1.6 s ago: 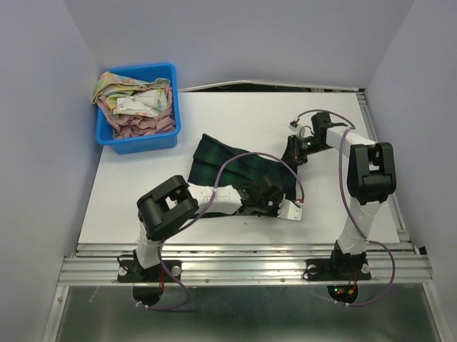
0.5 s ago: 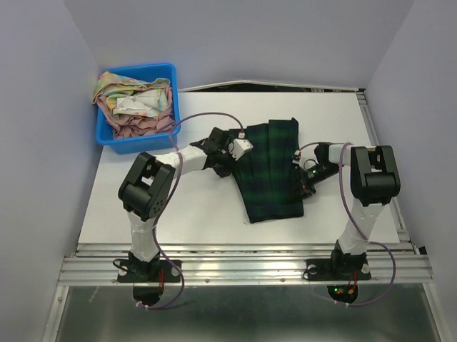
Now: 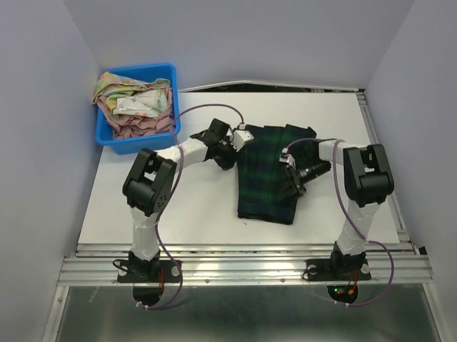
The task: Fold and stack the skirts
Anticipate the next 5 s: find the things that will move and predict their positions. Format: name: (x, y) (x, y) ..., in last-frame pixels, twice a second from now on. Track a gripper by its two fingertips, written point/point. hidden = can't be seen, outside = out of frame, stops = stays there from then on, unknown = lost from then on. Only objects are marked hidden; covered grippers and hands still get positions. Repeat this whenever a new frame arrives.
dark green plaid skirt: (272, 171) (271, 171) (270, 171) (269, 171) (269, 171) (269, 170) (265, 172) (262, 178) (259, 192) (256, 207) (253, 217)
robot's left gripper: (229, 161)/(233, 167) (240, 147)/(244, 153) (246, 174)/(248, 178) (222, 160)/(230, 184) (233, 205)/(229, 227) (258, 198)/(256, 219) (254, 213)/(254, 213) (255, 225)/(255, 225) (260, 226)/(260, 226) (261, 201)/(261, 201) (249, 215)/(249, 215)
robot's right gripper: (277, 200)/(280, 203) (277, 155)/(279, 157) (282, 157)/(284, 160) (272, 163)/(276, 164) (265, 200)/(268, 202) (263, 201)/(266, 203) (263, 201)/(266, 203) (257, 186)/(262, 187) (257, 169)/(263, 169) (245, 196)/(250, 196) (245, 183)/(250, 182)

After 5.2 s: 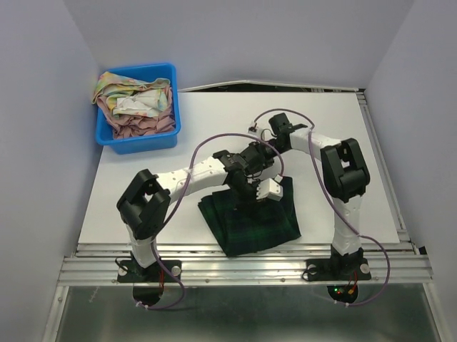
dark green plaid skirt: (252, 218) (251, 212) (250, 209) (253, 205) (254, 201) (255, 200) (262, 191) (279, 178) (290, 172) (297, 165) (312, 157)
robot's left gripper: (250, 215)/(250, 215) (247, 190)/(247, 190) (246, 190)/(246, 190) (248, 189)/(248, 189) (246, 159)/(250, 169) (238, 160)/(244, 168) (236, 183)/(241, 187) (226, 133)/(243, 146) (188, 119)/(211, 131) (177, 145)/(199, 155) (181, 151)/(201, 162)
robot's right gripper: (246, 175)/(250, 174) (249, 198)/(250, 198) (248, 196)/(250, 196) (256, 166)/(260, 166) (294, 145)/(305, 145) (268, 186)/(274, 186) (270, 188)/(278, 190) (287, 166)/(304, 164) (282, 172)/(303, 170) (301, 167)/(323, 165) (323, 156)/(344, 154)

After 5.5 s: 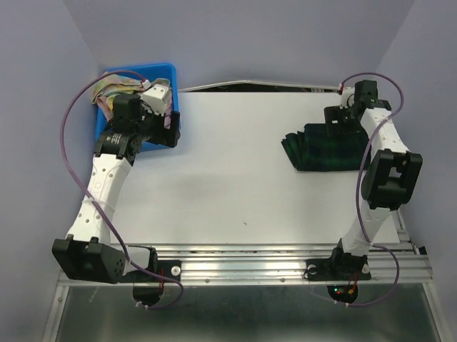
pastel floral skirt: (132, 95) (132, 95) (132, 95) (132, 95) (132, 95) (133, 95) (138, 91) (176, 109) (219, 182) (211, 188) (215, 190)
robot's left gripper: (156, 127)/(180, 134) (114, 125)/(139, 126) (97, 116)/(116, 110) (89, 83)/(108, 83) (107, 85)/(122, 90) (110, 85)/(110, 85) (116, 47)/(116, 47) (152, 19)/(152, 19) (195, 142)/(195, 142) (178, 160)/(178, 160) (232, 156)/(232, 156)
robot's right gripper: (327, 137)/(349, 134) (320, 153)/(341, 150) (312, 174)/(331, 172) (304, 178)/(321, 177) (304, 182)/(320, 181) (307, 172)/(324, 171) (308, 169)/(326, 168) (310, 154)/(327, 149) (311, 163)/(327, 154) (307, 174)/(319, 166) (306, 177)/(317, 170)

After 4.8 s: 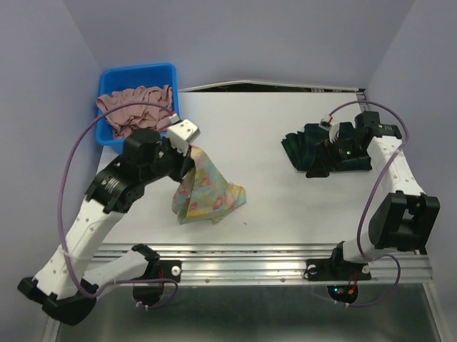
pastel floral skirt: (206, 192) (223, 188) (235, 183) (245, 180) (250, 185) (254, 188) (255, 189) (248, 191) (237, 193) stops
robot's left gripper: (198, 162)/(198, 162) (251, 161)/(251, 161) (255, 158)/(261, 159) (233, 142)/(243, 151) (247, 211)/(249, 216) (244, 163)/(251, 170) (231, 177)/(236, 181) (213, 205)/(213, 205) (208, 116)/(215, 121) (218, 135)/(225, 139) (225, 143)/(232, 146)
robot's right gripper: (306, 175)/(317, 168) (304, 186)/(315, 181) (289, 187)/(299, 186) (284, 183)/(292, 187) (280, 183)/(289, 192) (288, 183)/(297, 188) (282, 200)/(289, 202) (283, 175)/(287, 175) (284, 166)/(295, 167) (284, 191)/(292, 195) (282, 195)/(289, 198)

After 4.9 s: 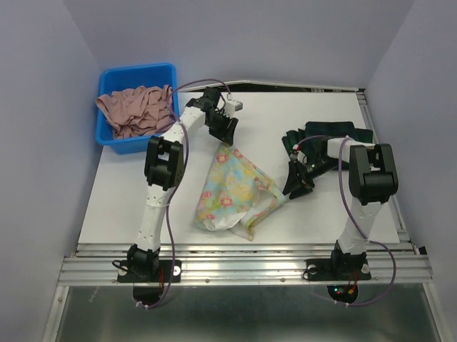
pastel floral skirt: (236, 193) (236, 193) (236, 193) (239, 180) (244, 165) (248, 150) (247, 172) (244, 190) (243, 195) (239, 195) (232, 193)
robot's left gripper: (225, 141)/(232, 144) (226, 144)/(231, 147) (226, 144)/(231, 146) (229, 147)/(229, 147) (220, 121)/(220, 121) (205, 136)/(205, 136) (194, 184)/(196, 199) (198, 190)/(197, 209) (210, 195)/(204, 212) (218, 179)/(216, 192) (194, 185)/(194, 201)
robot's right gripper: (283, 195)/(289, 198) (285, 190)/(294, 195) (278, 192)/(286, 198) (279, 199)/(281, 200) (288, 165)/(288, 165) (304, 141)/(304, 141) (286, 205)/(286, 205) (282, 202)/(282, 202) (282, 201)/(282, 201) (277, 205)/(277, 205) (264, 208)/(264, 208)

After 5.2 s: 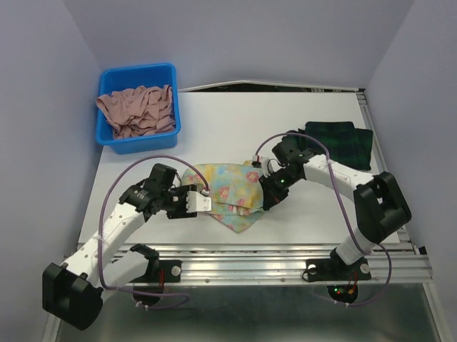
pastel floral skirt: (229, 192) (230, 192) (233, 192) (238, 194) (233, 193) (230, 192) (229, 191) (231, 185) (236, 175) (234, 160) (243, 149)
robot's left gripper: (189, 198)/(188, 212) (190, 194)/(191, 210) (197, 200)/(197, 201) (196, 203)/(196, 203) (197, 200)/(197, 200) (198, 200)/(198, 200) (198, 200)/(198, 200) (192, 187)/(192, 187) (179, 163)/(179, 163) (174, 138)/(174, 138) (168, 160)/(168, 160)
robot's right gripper: (264, 209)/(264, 209) (263, 210)/(263, 210) (262, 210)/(262, 210) (258, 174)/(265, 156) (265, 204)/(255, 184) (254, 209)/(241, 197) (247, 205)/(247, 205) (240, 176)/(240, 176) (283, 126)/(283, 126) (298, 108)/(298, 108) (322, 120)/(322, 120)

